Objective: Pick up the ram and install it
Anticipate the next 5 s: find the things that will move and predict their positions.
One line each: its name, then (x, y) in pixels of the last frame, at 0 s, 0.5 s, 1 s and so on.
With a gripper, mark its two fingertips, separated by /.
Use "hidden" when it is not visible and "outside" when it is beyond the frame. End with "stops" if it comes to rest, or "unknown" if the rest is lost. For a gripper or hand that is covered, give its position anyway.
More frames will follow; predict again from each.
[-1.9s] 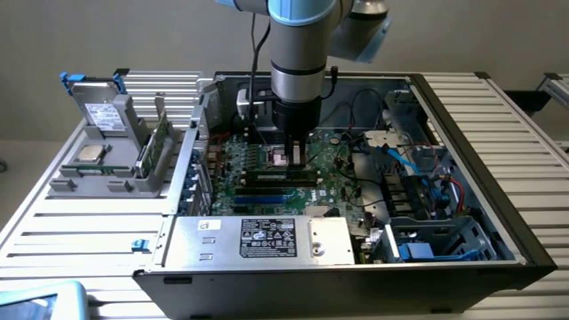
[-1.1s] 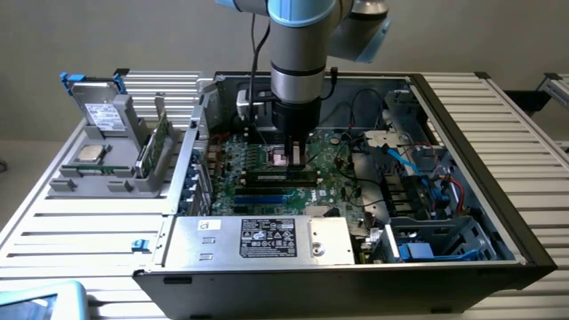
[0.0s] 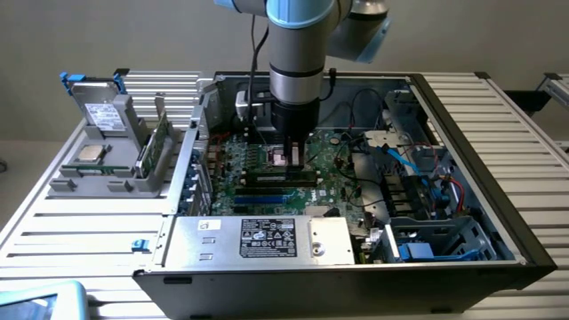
gripper: (292, 174)/(292, 176) (291, 174)/(291, 176) (291, 175)/(291, 176) (291, 175)/(291, 176) (291, 174)/(291, 176) (292, 168)/(292, 172) (297, 161)/(297, 165) stops

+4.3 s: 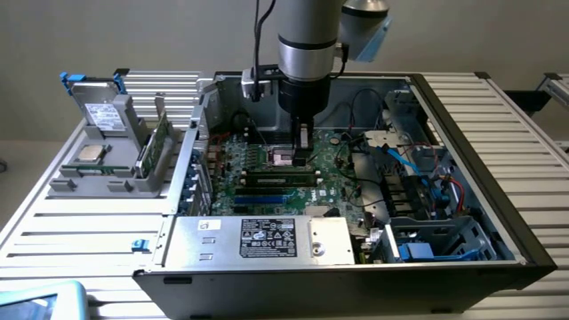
gripper: (298, 160)/(298, 164) (298, 161)/(298, 163) (298, 162)/(298, 162) (302, 162)/(302, 162) (302, 166)/(302, 166) (302, 169)/(302, 170) (302, 171)/(302, 172) stops

